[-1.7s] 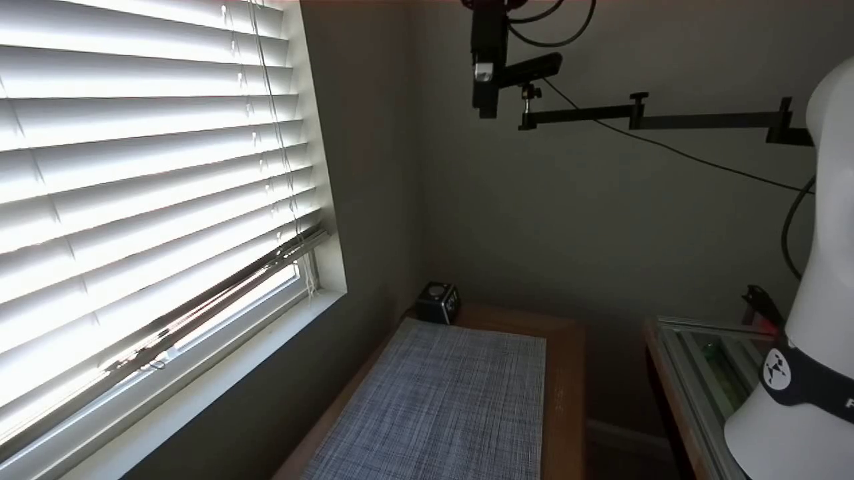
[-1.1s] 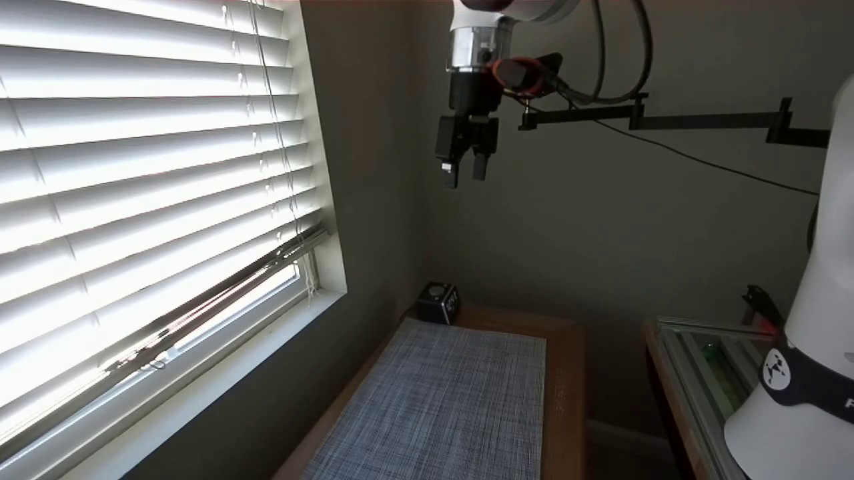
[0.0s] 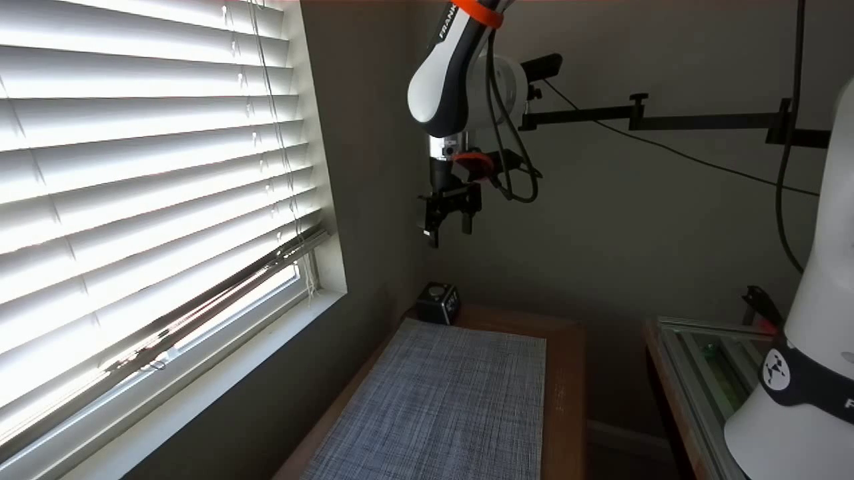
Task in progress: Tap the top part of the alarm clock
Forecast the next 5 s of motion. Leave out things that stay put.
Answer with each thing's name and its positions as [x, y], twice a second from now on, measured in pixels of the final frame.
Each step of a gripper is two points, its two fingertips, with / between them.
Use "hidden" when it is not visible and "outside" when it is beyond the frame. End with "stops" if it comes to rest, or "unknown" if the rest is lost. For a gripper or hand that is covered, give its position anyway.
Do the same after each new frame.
gripper: [467, 233]/[436, 246] [467, 241]/[437, 254] [457, 264]/[441, 272] [442, 279]/[442, 279] [436, 290]/[436, 290] stops

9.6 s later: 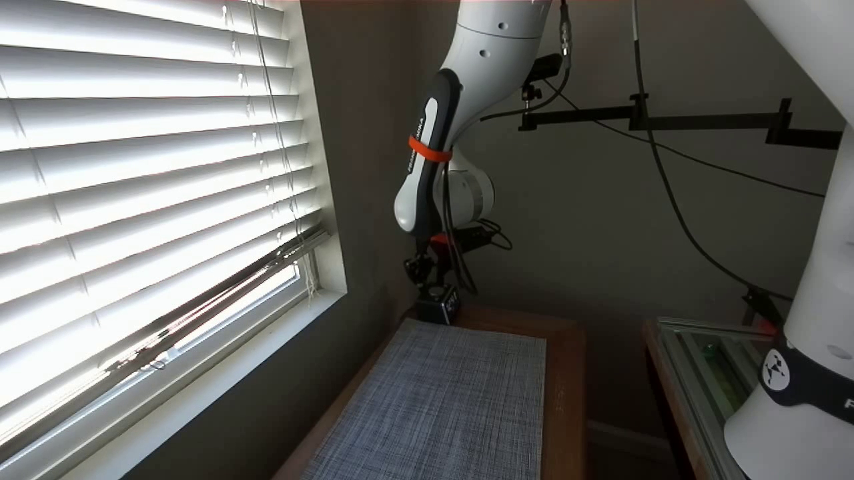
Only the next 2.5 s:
gripper: [439, 285]/[424, 292] [445, 277]/[416, 290] [443, 270]/[413, 282] [446, 257]/[417, 270] stops

